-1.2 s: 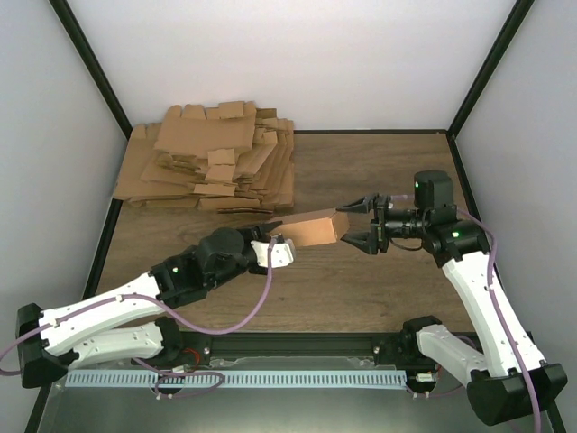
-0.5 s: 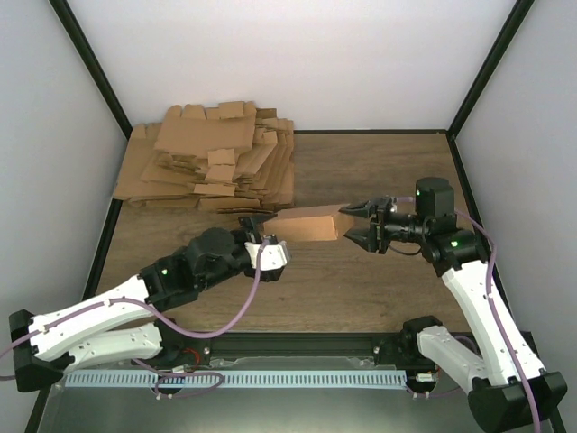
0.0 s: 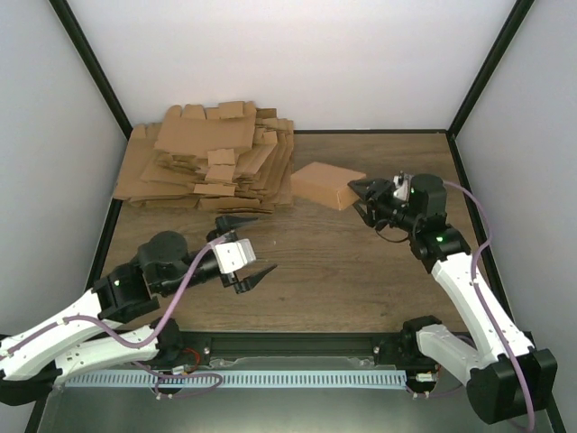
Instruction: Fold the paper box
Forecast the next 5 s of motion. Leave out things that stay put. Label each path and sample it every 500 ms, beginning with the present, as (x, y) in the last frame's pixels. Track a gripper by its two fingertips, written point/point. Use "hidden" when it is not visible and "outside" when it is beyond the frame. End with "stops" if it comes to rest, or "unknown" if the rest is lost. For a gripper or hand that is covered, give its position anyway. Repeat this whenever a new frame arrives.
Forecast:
folded brown cardboard box: (328, 186) (336, 152) (373, 160) (409, 168) (433, 171) (437, 165) (442, 158) (441, 164) (439, 170) stops
robot's left gripper: (260, 221)/(277, 266) (263, 230)/(278, 275) (264, 234)/(279, 277) (265, 230)/(289, 262) (262, 232)/(289, 259) (266, 234)/(294, 258) (274, 233)/(301, 256) stops
robot's right gripper: (351, 184)/(353, 199) (357, 163)/(360, 171) (392, 178)/(394, 185) (418, 189)/(421, 195) (444, 187)/(446, 196) (456, 177)/(453, 187) (450, 169)/(447, 179) (450, 167)/(448, 177) (453, 164)/(452, 186) (424, 163)/(433, 173) (413, 166)/(413, 167)

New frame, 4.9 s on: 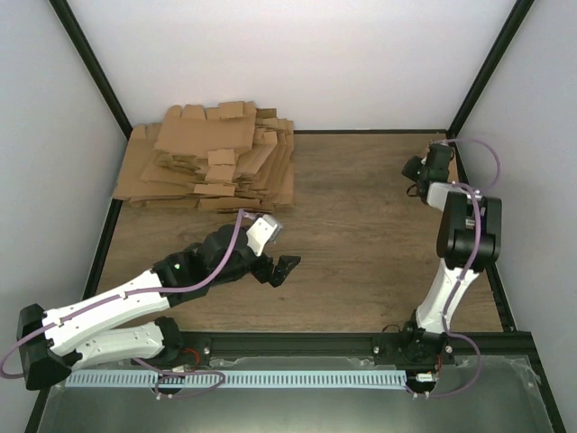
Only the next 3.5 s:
robot's left gripper: (275, 236)/(300, 259) (277, 235)/(303, 258) (278, 234)/(304, 257) (277, 233)/(304, 254) (256, 222)/(288, 230) (231, 241)/(262, 241) (206, 230)/(239, 230) (187, 239)/(219, 237)
robot's right gripper: (413, 163)/(414, 163) (419, 176)/(419, 176) (428, 181)/(428, 181) (410, 175)/(412, 176) (360, 208)/(367, 210) (345, 234)/(367, 236) (360, 231)/(385, 234) (359, 235)/(384, 238)

